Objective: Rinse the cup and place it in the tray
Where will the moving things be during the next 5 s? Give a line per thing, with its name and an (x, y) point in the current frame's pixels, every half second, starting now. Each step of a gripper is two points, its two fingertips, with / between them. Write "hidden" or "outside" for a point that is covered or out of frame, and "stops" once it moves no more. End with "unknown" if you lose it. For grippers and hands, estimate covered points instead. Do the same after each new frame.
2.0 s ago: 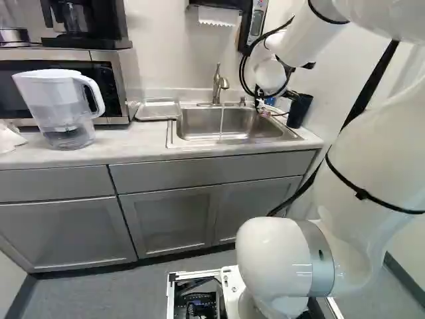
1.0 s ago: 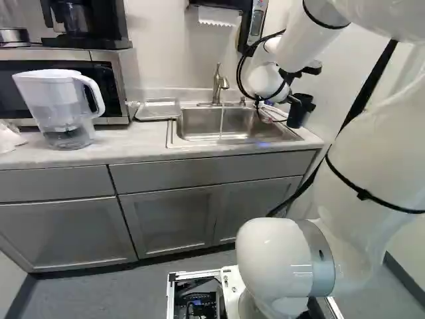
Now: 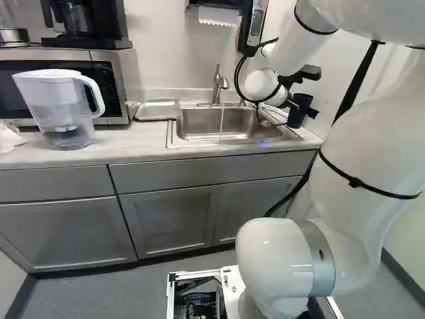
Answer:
dark blue cup: (299, 111) (299, 111) (299, 111) (299, 111) (299, 111) (300, 111) (302, 110) (302, 103) (301, 93) (299, 83) (295, 76)
black robot gripper: (317, 114)/(296, 100) (315, 114)/(293, 100) (313, 113)/(291, 101) (314, 113)/(291, 102) (314, 112)/(291, 102) (312, 112)/(293, 103) (311, 109)/(295, 102) (312, 102)/(296, 96) (310, 93)/(294, 86) (309, 83)/(292, 76) (304, 76)/(288, 69)

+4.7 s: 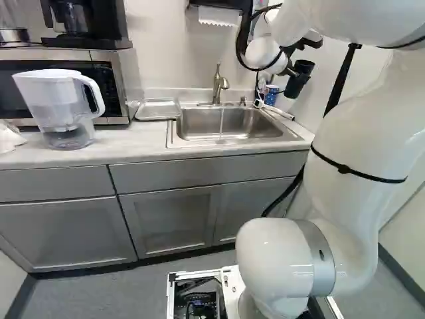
dark blue cup: (299, 79) (293, 73) (287, 68) (283, 69) (279, 73) (273, 73) (267, 72) (260, 73) (256, 78) (253, 85) (251, 87)
black robot gripper: (308, 79)/(292, 72) (302, 75)/(286, 66) (296, 72)/(281, 61) (291, 74)/(277, 61) (287, 77)/(272, 65) (282, 76)/(266, 66) (276, 74)/(259, 66) (270, 74)/(252, 68) (266, 78)/(246, 74) (263, 84)/(244, 82) (261, 87)/(242, 84)

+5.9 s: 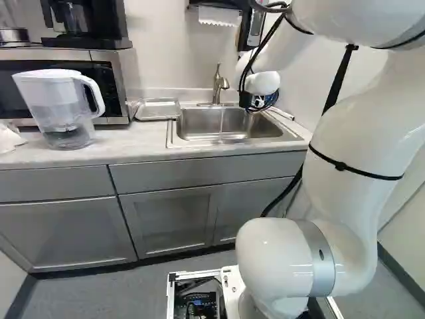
dark blue cup: (247, 92) (248, 92) (249, 93) (250, 93) (247, 98) (245, 104) (242, 106) (238, 107) (233, 106) (229, 106) (226, 106)
black robot gripper: (257, 90)/(238, 88) (258, 91)/(239, 89) (259, 91)/(240, 89) (260, 92)/(240, 90) (257, 97)/(238, 95) (254, 102)/(235, 100) (251, 104)/(232, 102) (247, 105)/(228, 103) (243, 104)/(224, 102) (238, 104)/(220, 102) (235, 103)/(217, 102)

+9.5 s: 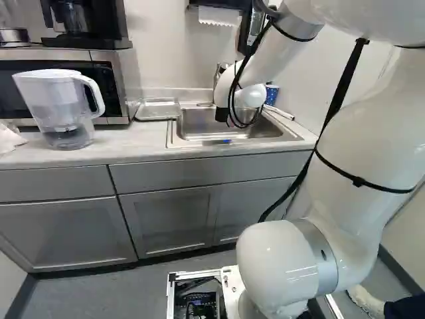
dark blue cup: (222, 106) (222, 106) (222, 106) (217, 106) (213, 106) (208, 104) (203, 100) (197, 96) (195, 92) stops
black robot gripper: (232, 103)/(214, 102) (232, 103)/(214, 102) (232, 103)/(214, 102) (227, 103)/(209, 101) (223, 102)/(205, 101) (218, 100)/(200, 99) (213, 96)/(194, 94) (208, 91)/(188, 89) (205, 87)/(186, 85) (205, 85)/(185, 82) (205, 86)/(185, 80)

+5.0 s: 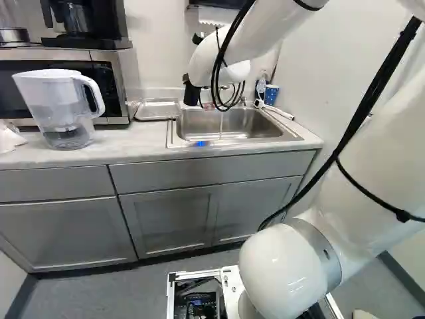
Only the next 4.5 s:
dark blue cup: (193, 90) (193, 89) (192, 88) (191, 86) (190, 85) (190, 83) (190, 82) stops
black robot gripper: (205, 86)/(185, 80) (203, 89)/(186, 79) (202, 91)/(187, 77) (200, 92)/(189, 75) (197, 92)/(190, 74) (194, 92)/(192, 73) (193, 92)/(194, 72) (192, 91)/(195, 72) stops

